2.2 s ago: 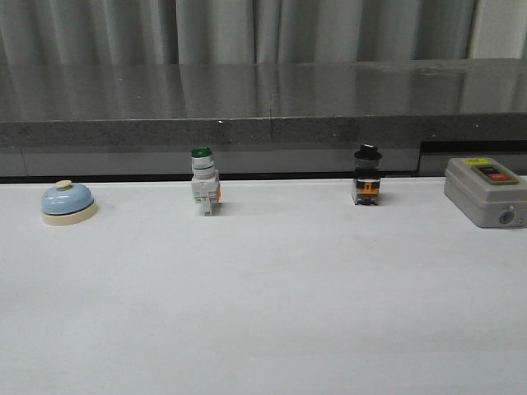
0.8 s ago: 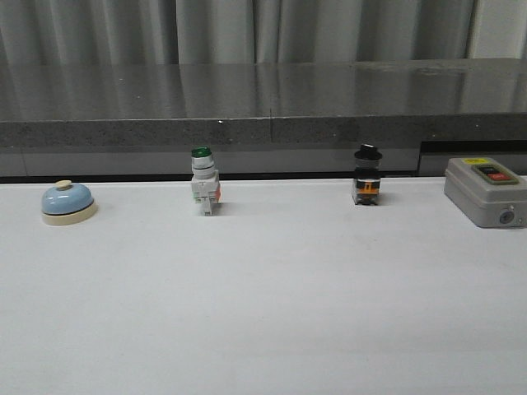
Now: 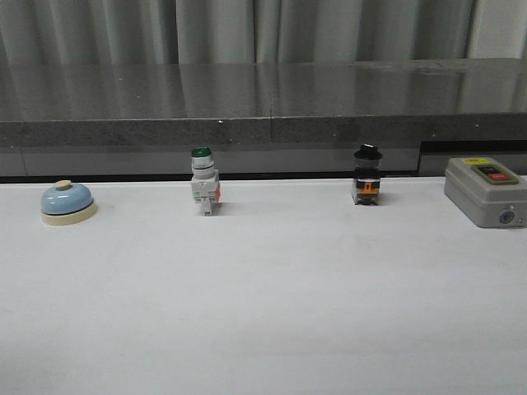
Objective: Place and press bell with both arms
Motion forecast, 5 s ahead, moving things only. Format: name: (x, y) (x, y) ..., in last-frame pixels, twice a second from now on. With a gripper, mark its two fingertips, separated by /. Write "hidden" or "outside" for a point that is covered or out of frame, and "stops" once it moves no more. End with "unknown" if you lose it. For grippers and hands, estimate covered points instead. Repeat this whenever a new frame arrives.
blue bell with cream base: (68, 203) (68, 203) (68, 203) (68, 203) (68, 203) (67, 203) (76, 147) (162, 117) (261, 173) (270, 205) (279, 238)
robot's left gripper: outside outside (19, 121)/(73, 121) (50, 156)/(97, 157) (56, 202)/(102, 203) (60, 212)/(96, 213) (48, 146)/(85, 146) (166, 110)/(203, 113) (277, 216)/(315, 230) (278, 259)/(316, 276) (269, 256)/(326, 282)

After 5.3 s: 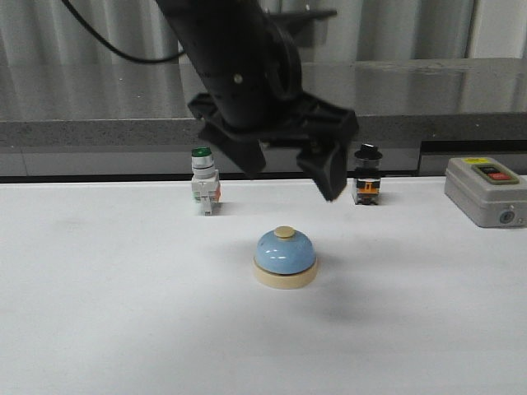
robot's left gripper: (271, 177)/(332, 193) (124, 35)/(189, 29) outside outside stops

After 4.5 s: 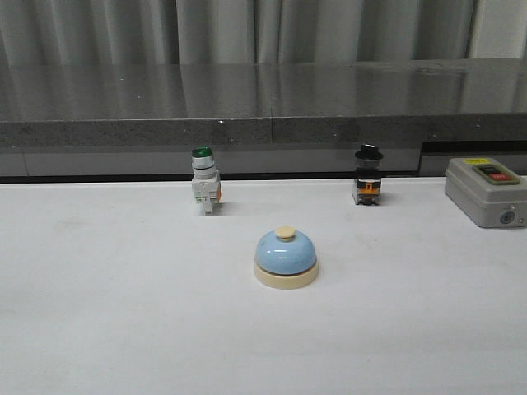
robot's right gripper: outside outside outside outside outside (356, 156)/(356, 156) (294, 201)/(294, 201) (286, 221)/(286, 221) (291, 237)/(291, 237) (337, 101)/(337, 101) outside

